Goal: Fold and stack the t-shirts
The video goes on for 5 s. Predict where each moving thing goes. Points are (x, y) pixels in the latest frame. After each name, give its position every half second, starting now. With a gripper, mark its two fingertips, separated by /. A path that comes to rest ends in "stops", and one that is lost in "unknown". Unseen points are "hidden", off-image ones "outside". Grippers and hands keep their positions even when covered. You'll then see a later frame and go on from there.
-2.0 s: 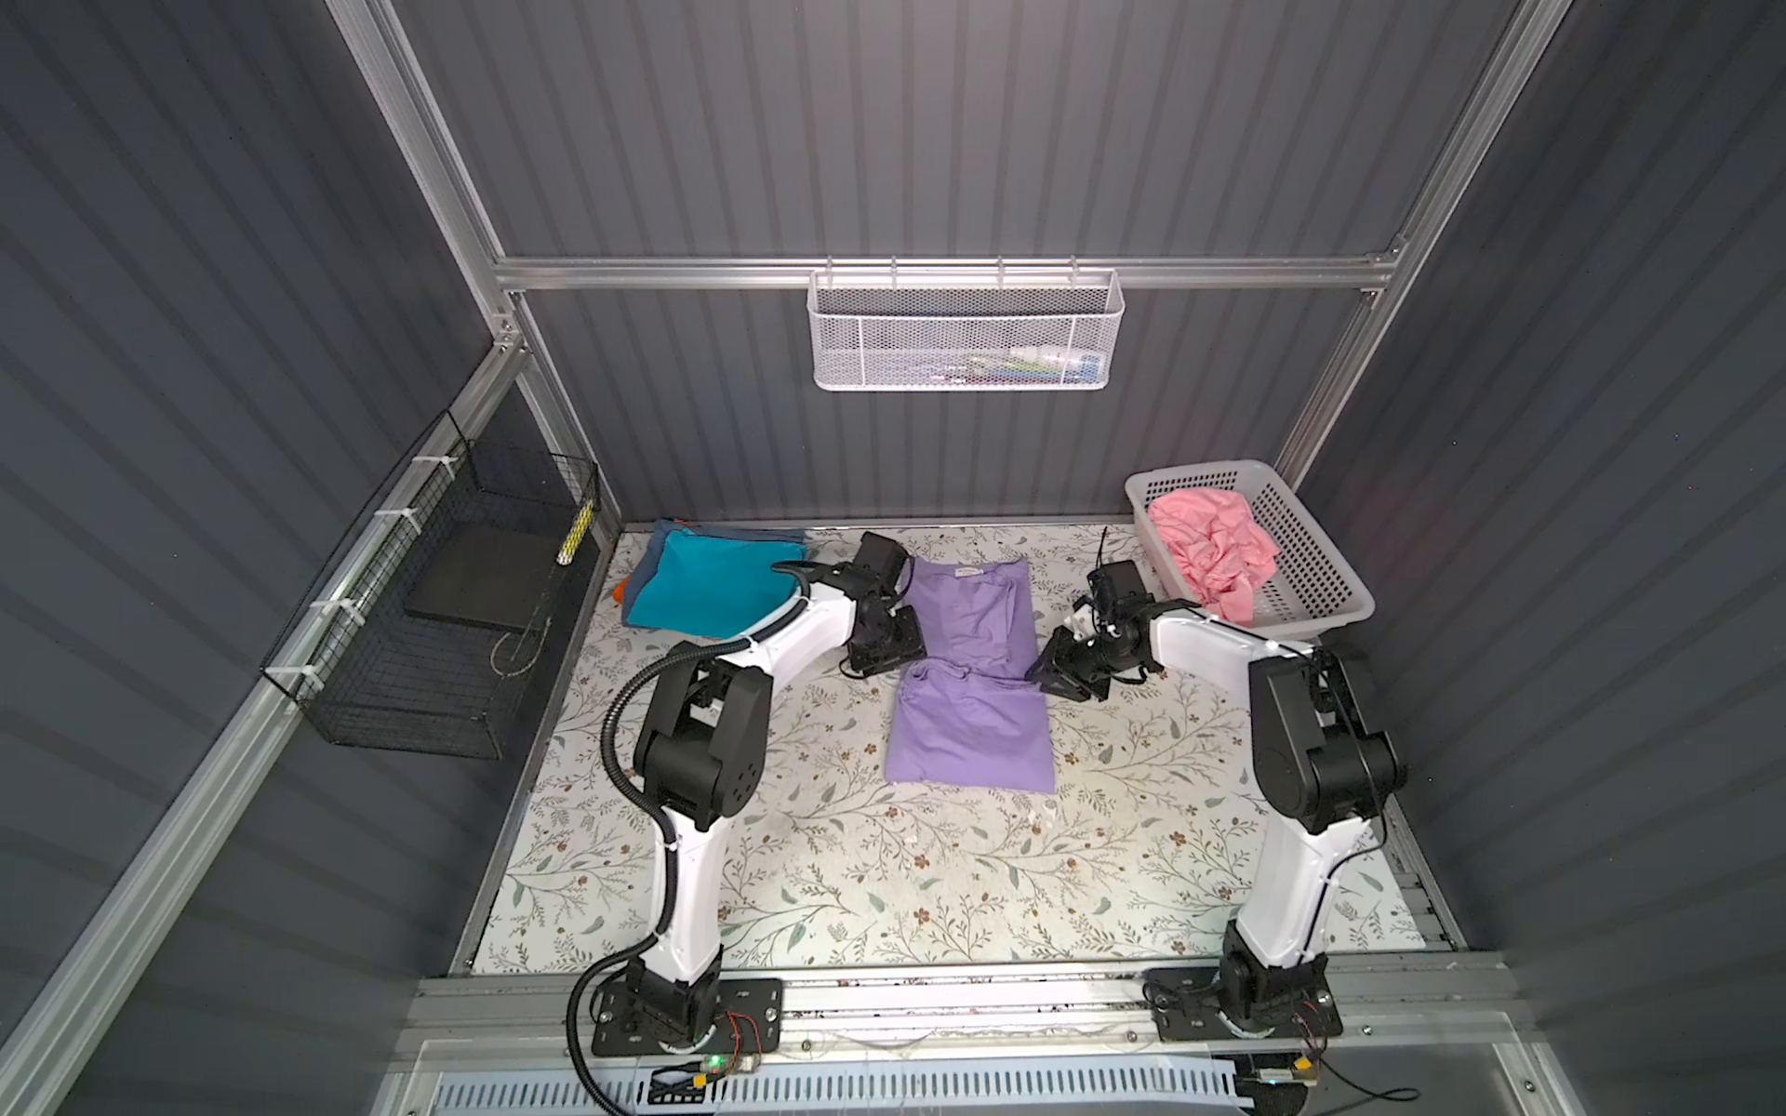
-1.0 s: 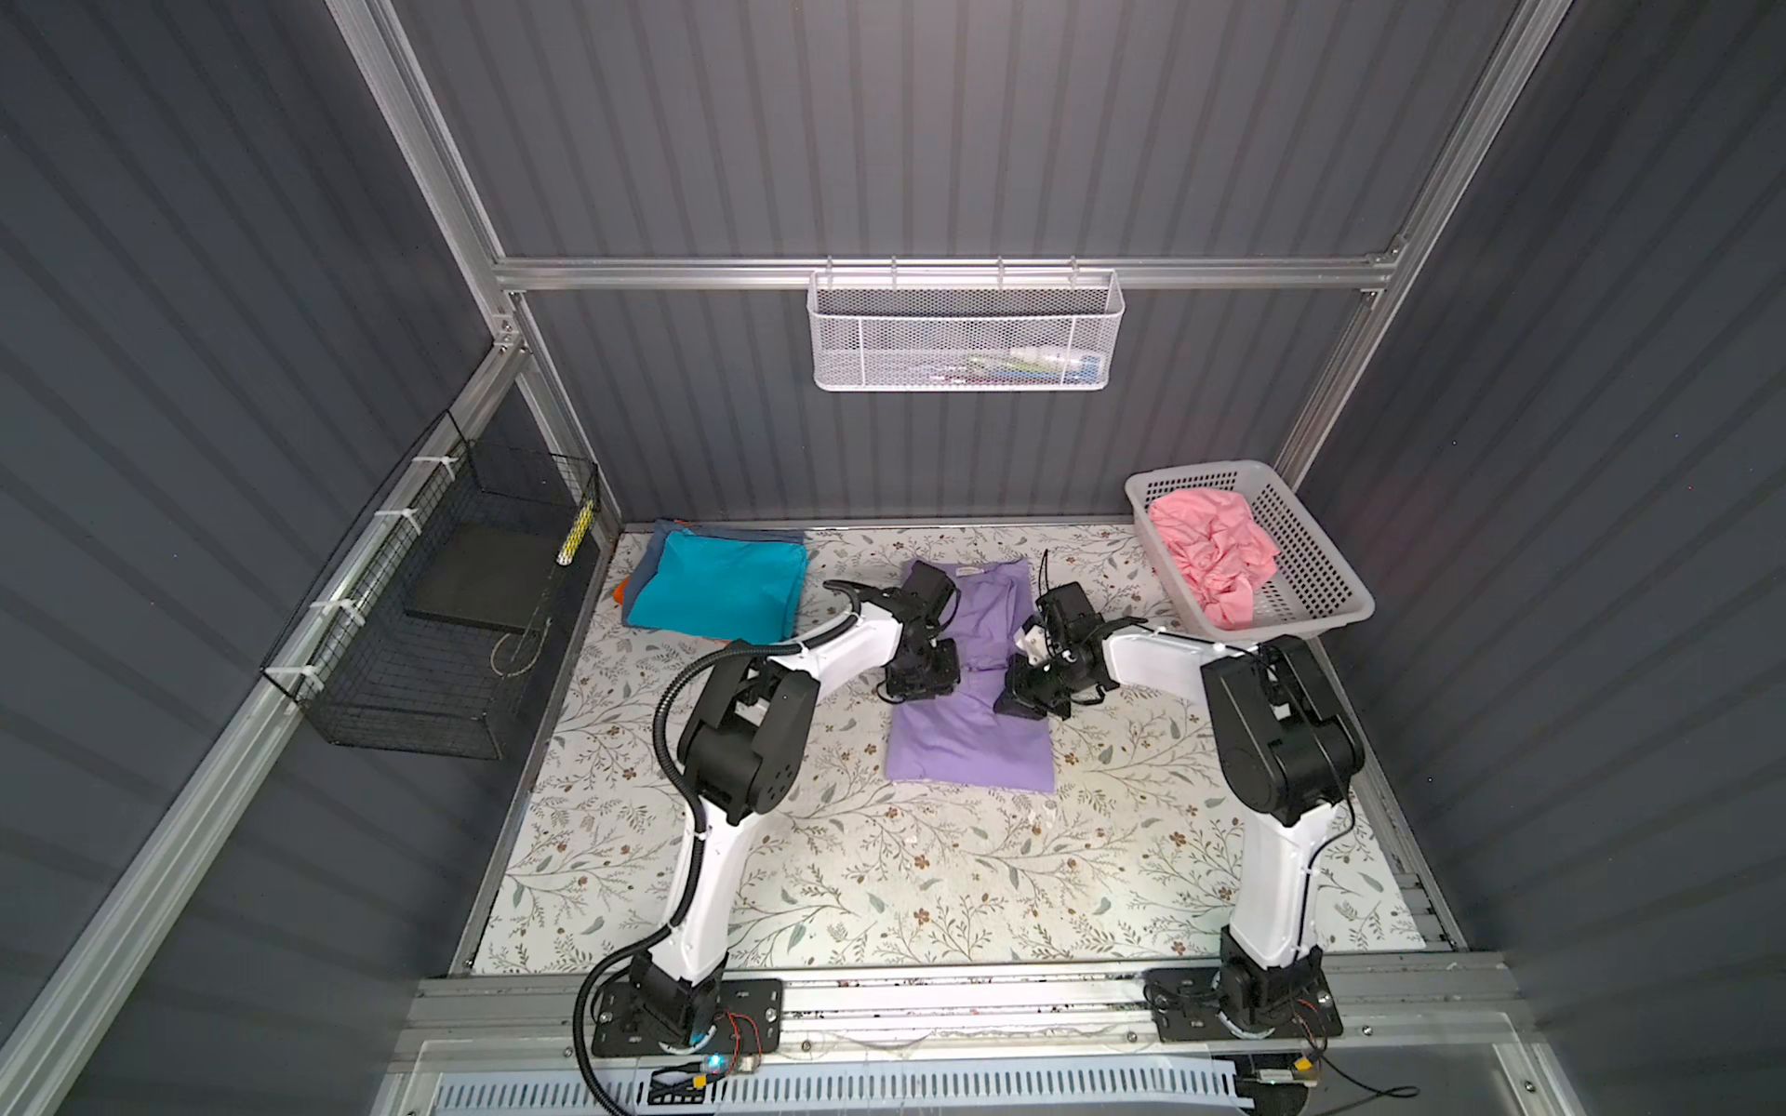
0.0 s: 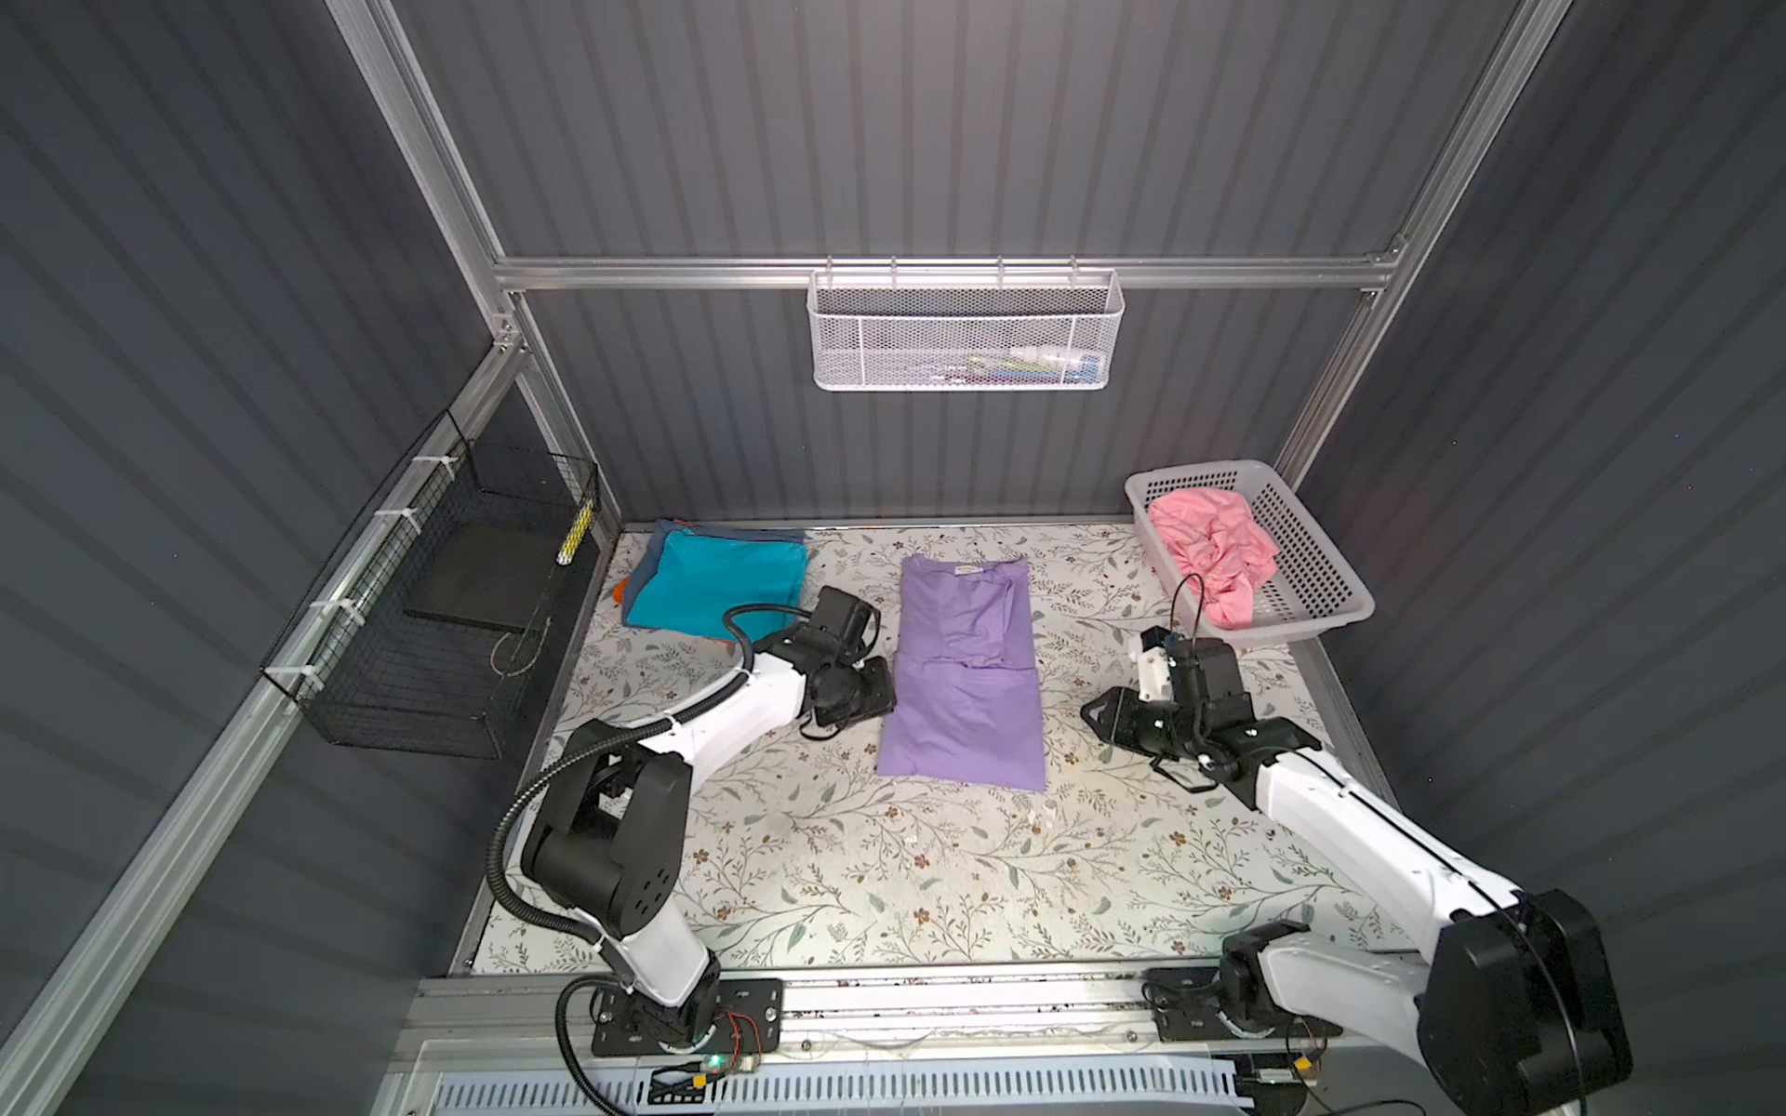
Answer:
robot's left gripper: (875, 708)/(897, 701) (907, 750)/(924, 745) (895, 755)/(917, 749) (874, 754)/(906, 745) (849, 804)/(888, 794) (868, 785)/(869, 785) (859, 806)/(892, 795) (873, 789)/(907, 777) (885, 786)/(887, 786) (888, 737)/(890, 736) (890, 664)/(893, 663)
robot's right gripper: (1081, 713)/(1096, 718) (1018, 774)/(1033, 778) (1041, 772)/(1054, 776) (1028, 790)/(1054, 796) (1005, 798)/(1021, 802) (1031, 801)/(1032, 801) (1043, 805)/(1070, 810) (1012, 800)/(1040, 808) (1029, 815)/(1029, 815) (1048, 763)/(1048, 764) (1040, 688)/(1040, 688)

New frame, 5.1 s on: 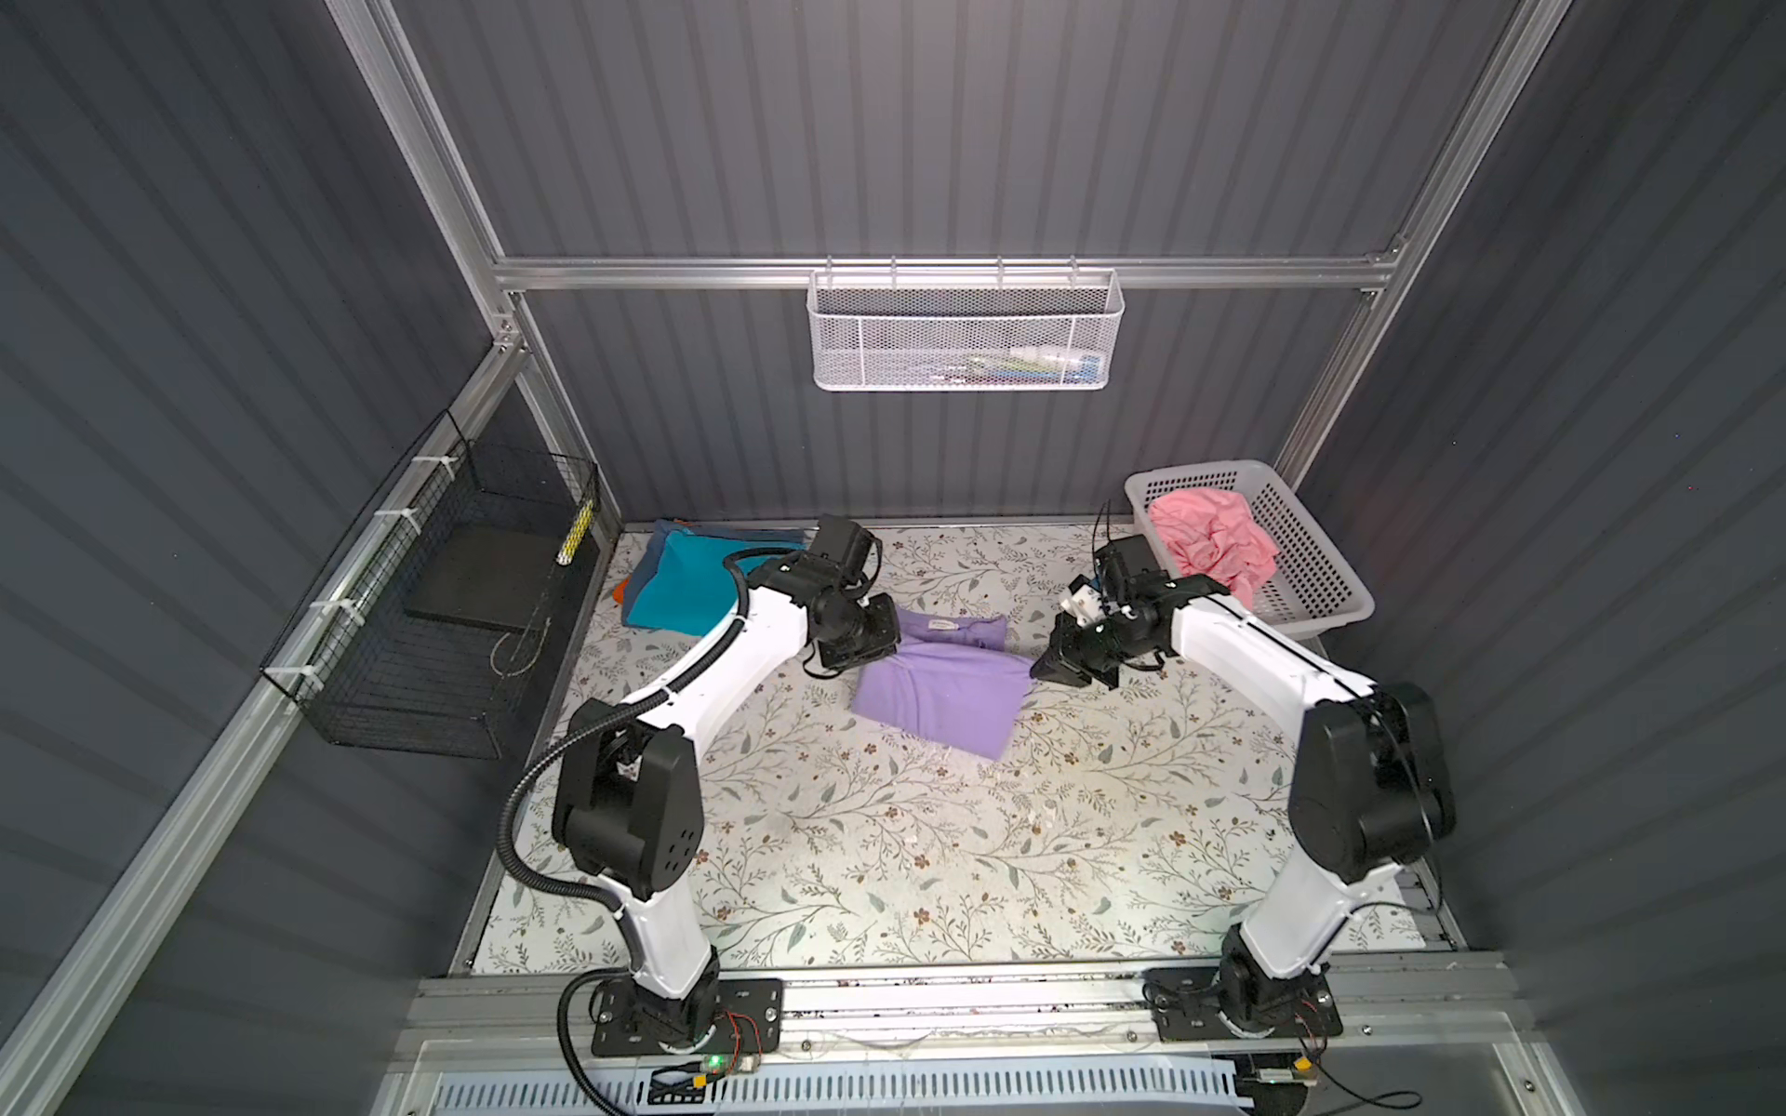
purple t-shirt: (943, 684) (937, 668) (935, 664) (935, 662) (932, 648) stops
robot's left gripper: (889, 650)/(891, 649) (878, 642)/(889, 636) (841, 583)/(868, 560) (915, 625)/(920, 622) (897, 605)/(903, 601) (873, 609)/(901, 587) (848, 702)/(879, 682) (864, 694)/(886, 680) (872, 696)/(872, 695) (852, 696)/(876, 681) (853, 672)/(879, 657)
robot's right gripper: (1032, 674)/(1032, 674) (1013, 637)/(1018, 640) (1032, 580)/(1046, 595) (986, 622)/(986, 622) (987, 593)/(987, 593) (995, 597)/(1006, 603) (982, 663)/(1006, 673) (981, 670)/(998, 679) (1005, 675)/(1005, 675) (999, 673)/(1019, 684) (1026, 660)/(1048, 672)

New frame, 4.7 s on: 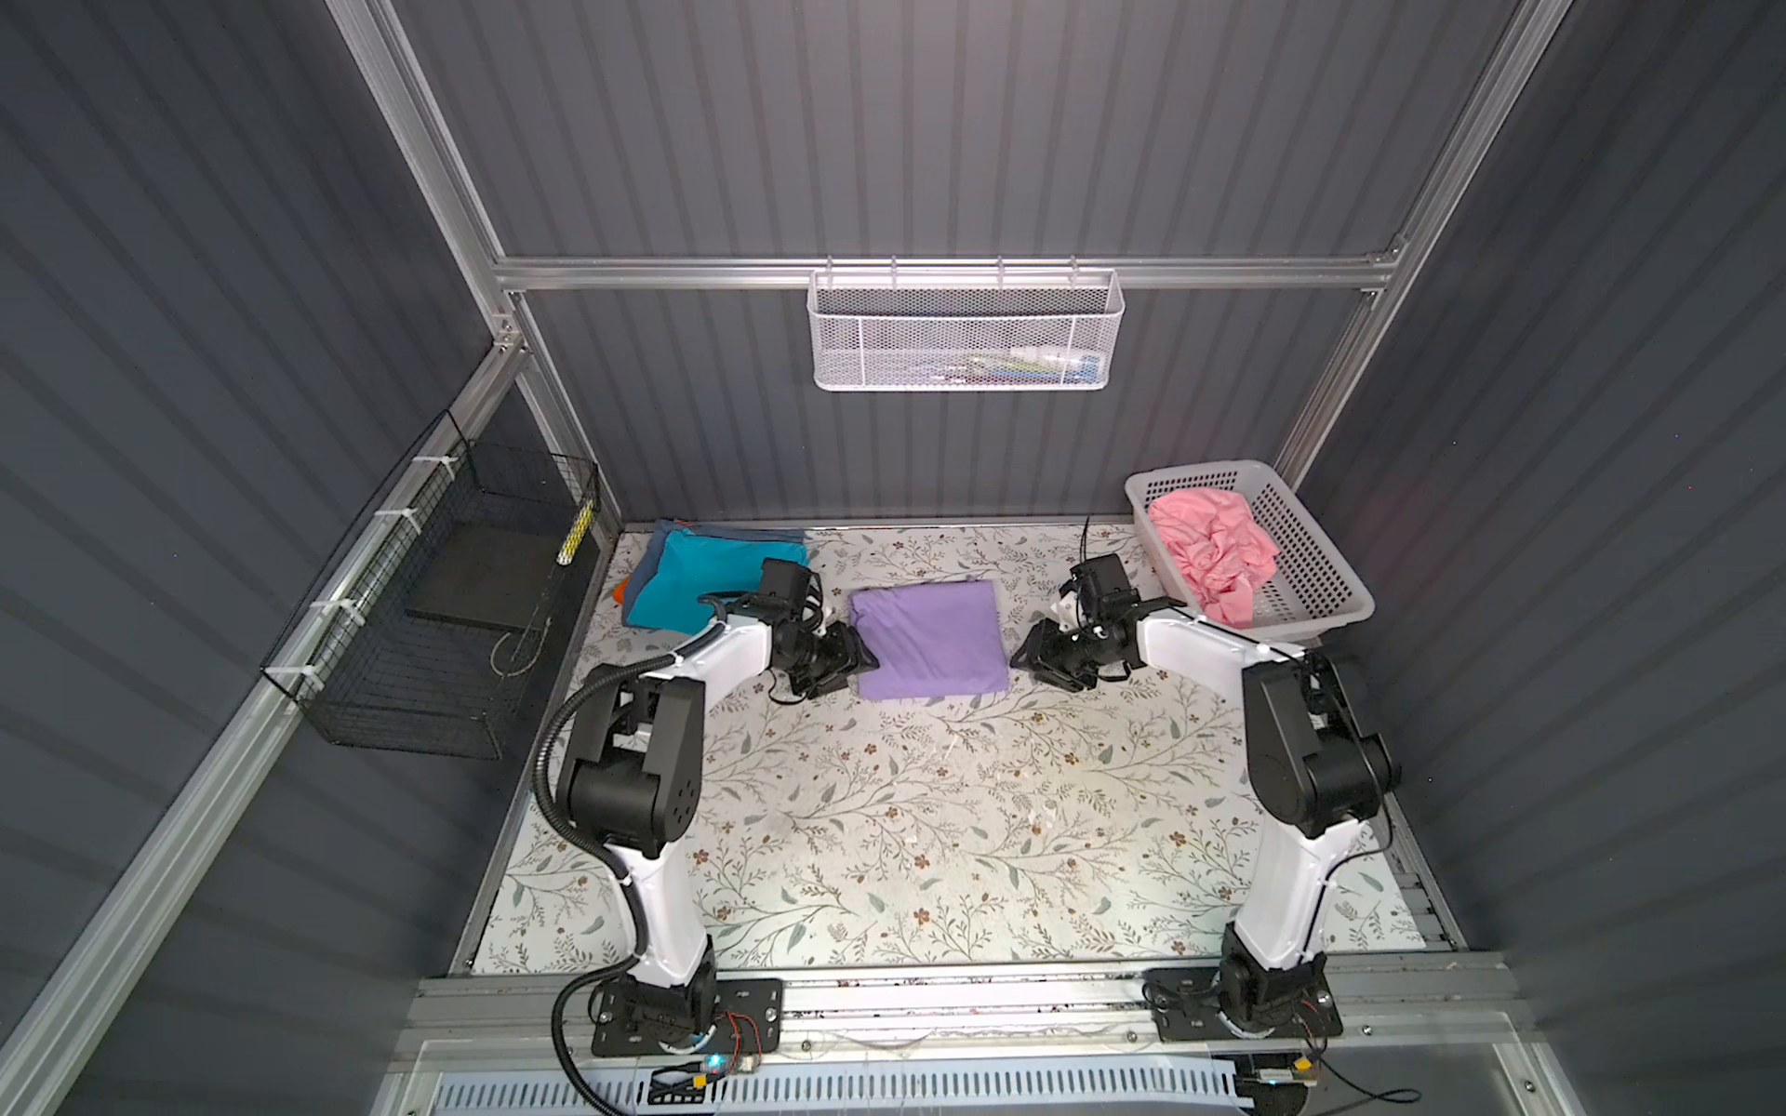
purple t-shirt: (929, 639) (929, 639) (878, 592) (805, 579) (761, 575) (746, 582) stops
robot's left gripper: (850, 682)/(879, 665) (861, 654)/(875, 646) (843, 560)/(844, 560) (768, 541)/(770, 540) (726, 539)/(728, 538) (678, 569)/(680, 568) (645, 594)/(686, 586) (637, 563)/(694, 552) (650, 587)/(727, 565) (652, 640)/(724, 611) (681, 676)/(750, 659)
robot's right gripper: (1010, 664)/(1032, 676) (1026, 661)/(1047, 672) (1025, 662)/(1046, 673) (1023, 669)/(1043, 680) (1023, 675)/(1042, 686) (1021, 681)/(1040, 692) (1019, 683)/(1038, 694) (1029, 656)/(1051, 667) (1095, 630)/(1155, 646) (1170, 628)/(1246, 640) (1155, 680)/(1232, 683)

